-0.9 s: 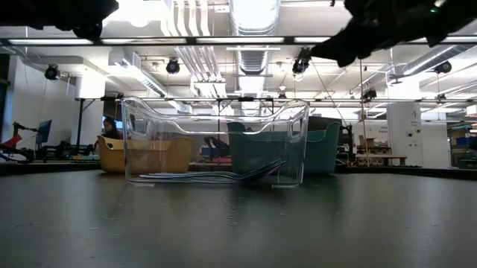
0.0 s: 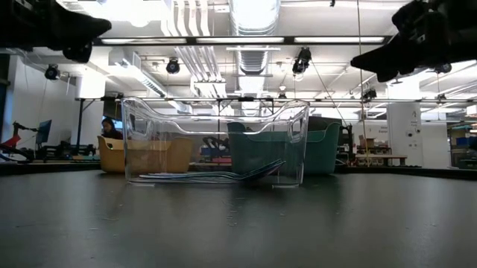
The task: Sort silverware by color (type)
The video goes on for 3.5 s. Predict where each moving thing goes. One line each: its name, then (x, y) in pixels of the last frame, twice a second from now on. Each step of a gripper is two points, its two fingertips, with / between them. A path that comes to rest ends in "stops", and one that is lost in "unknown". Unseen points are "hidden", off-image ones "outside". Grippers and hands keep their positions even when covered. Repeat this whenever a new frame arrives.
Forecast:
robot's left gripper: (109, 26)/(109, 26) (110, 36)/(110, 36) (115, 59)/(115, 59) stops
robot's right gripper: (350, 62)/(349, 64) (367, 73)/(365, 74) (364, 96)/(363, 97) (363, 101)/(362, 102) stops

